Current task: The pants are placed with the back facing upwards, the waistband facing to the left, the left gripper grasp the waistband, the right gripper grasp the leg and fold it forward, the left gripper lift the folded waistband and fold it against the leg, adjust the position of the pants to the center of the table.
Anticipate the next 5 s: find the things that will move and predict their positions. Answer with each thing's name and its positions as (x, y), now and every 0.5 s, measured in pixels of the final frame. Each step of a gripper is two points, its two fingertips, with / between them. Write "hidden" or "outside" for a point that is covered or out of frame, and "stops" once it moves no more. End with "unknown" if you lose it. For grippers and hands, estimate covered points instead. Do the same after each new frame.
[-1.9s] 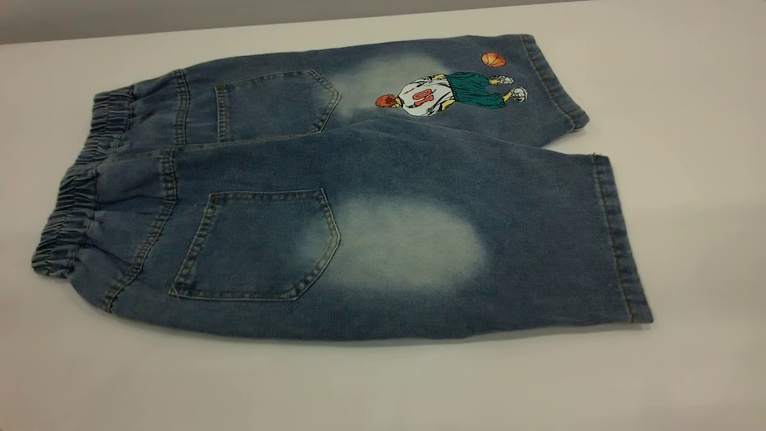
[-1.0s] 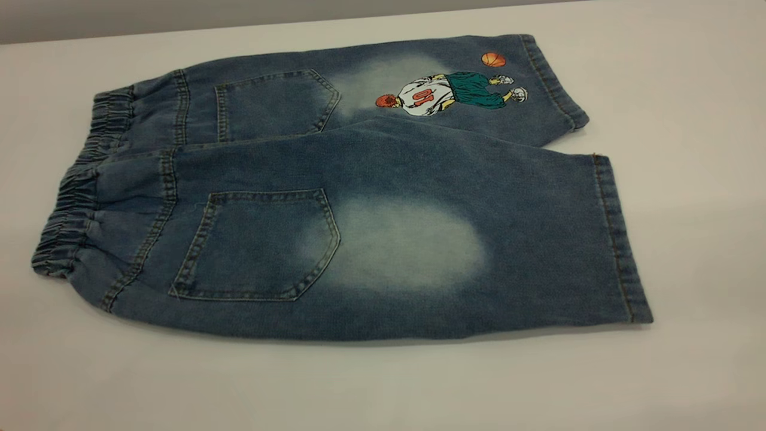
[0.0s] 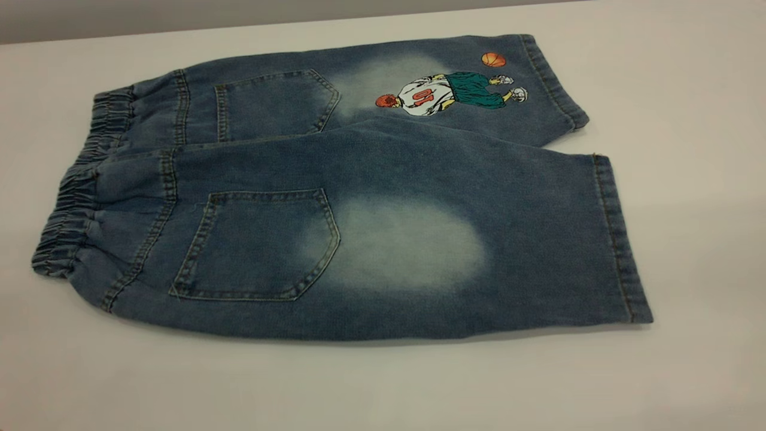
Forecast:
left gripper: outside outside outside outside (47, 247)/(0, 268) (82, 242)/(13, 261) (81, 258)/(43, 271) (77, 263)/(63, 271) (71, 251)/(60, 257) (68, 245)/(57, 251) (68, 245)/(57, 251)
right gripper: outside outside outside outside outside outside outside outside (657, 219)/(725, 259) (603, 294)/(662, 331) (555, 281)/(599, 316)

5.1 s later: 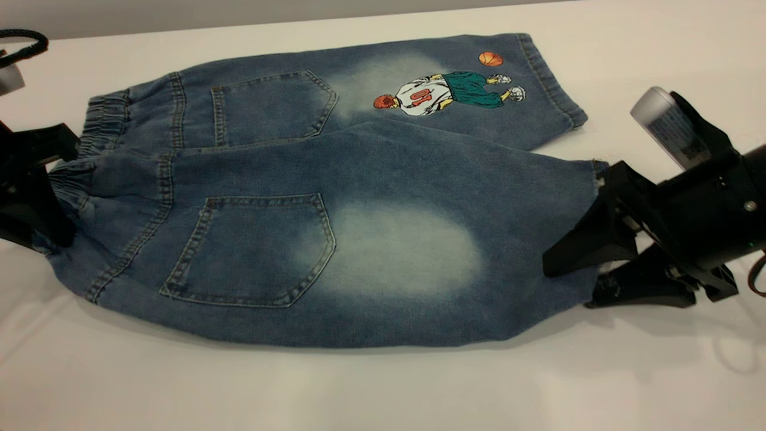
blue denim pants: (339, 200) (339, 201) (326, 237) (324, 247) (324, 225) (311, 162) (293, 139) (290, 152) (291, 165) stops
left gripper: (68, 245)/(57, 251) (64, 243)/(54, 249) (7, 299)/(0, 305) outside outside (18, 129)/(10, 136) (27, 128)/(20, 137) (50, 147)/(41, 155) (82, 145)/(47, 176) (84, 97)/(19, 134) outside
right gripper: (545, 271)/(585, 304) (563, 294)/(579, 302) (621, 341)/(636, 350) (664, 305)/(676, 314) (670, 195)/(682, 203) (607, 51)/(619, 58) (527, 7)/(537, 16) (495, 34)/(501, 48) (469, 31)/(482, 26) (399, 42)/(369, 4) (250, 97)/(323, 107)

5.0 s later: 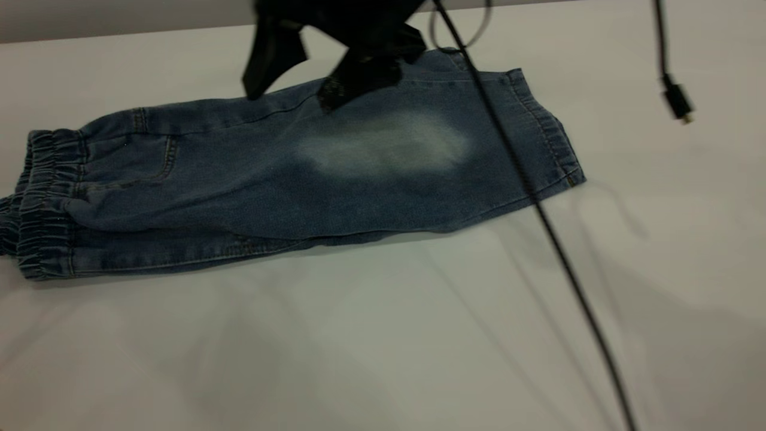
blue denim pants: (293, 170) (293, 170) (309, 166) (358, 156) (393, 148) (393, 148) (393, 148) (393, 148) (394, 148) (397, 147) (400, 145)
left gripper: outside outside outside outside outside outside (158, 154)/(109, 208) (168, 182)/(121, 240) (175, 200)/(134, 257) (174, 211)/(146, 253) (156, 224)/(150, 236)
right gripper: (250, 97)/(323, 107) (221, 139)/(291, 144) (287, 169)/(351, 161) (367, 161)/(427, 144) (396, 125)/(458, 108) (374, 69)/(440, 54) (353, 18)/(423, 5) (354, 20)/(423, 6) (352, 20)/(421, 8) (349, 24)/(418, 12) (347, 39)/(414, 28)

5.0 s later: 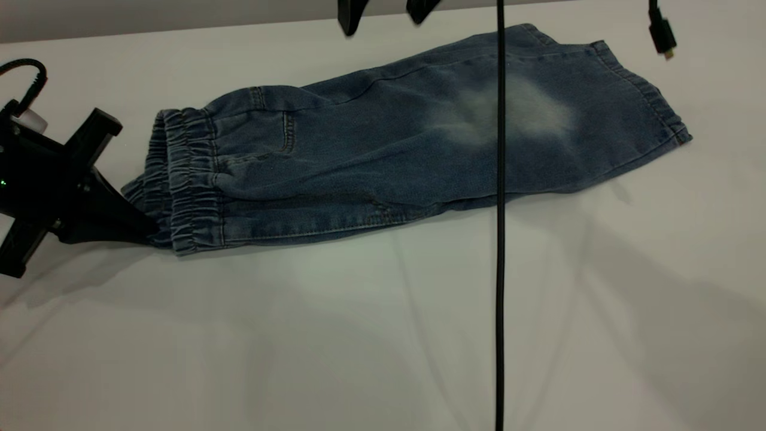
blue denim pants: (400, 145) (394, 142) (364, 138) (336, 148) (333, 146) (326, 143) (333, 143) (361, 147) (382, 154) (396, 160) (401, 163)
left gripper: (158, 226)/(152, 238) (130, 180)/(125, 192) (87, 80)/(81, 92) (95, 21)/(88, 33) (90, 6)/(83, 18) outside outside outside outside (429, 5)/(413, 0) outside
right gripper: (348, 35)/(416, 23) (329, 91)/(390, 85) (312, 147)/(367, 148) (265, 151)/(317, 153) (376, 89)/(431, 60) (344, 153)/(401, 131) (336, 122)/(392, 106) outside outside outside outside

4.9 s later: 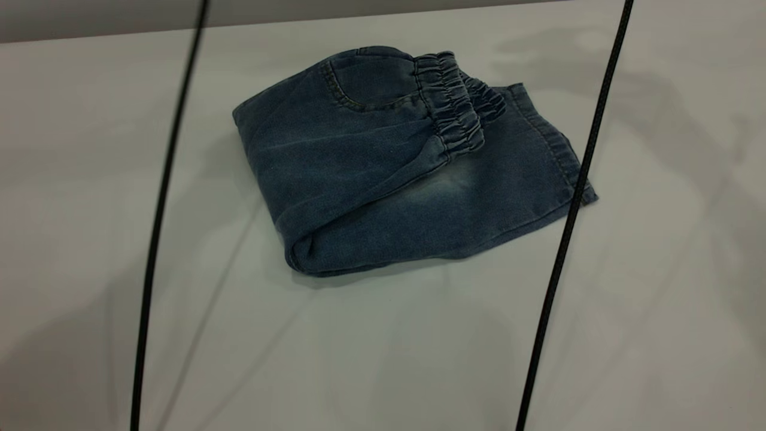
blue denim pants: (401, 163) (401, 163) (401, 163) (398, 167) (365, 188) (354, 193) stops
right gripper: outside outside (367, 144)/(419, 111) (372, 166)/(427, 138) (332, 182)/(395, 170) outside outside outside outside outside outside

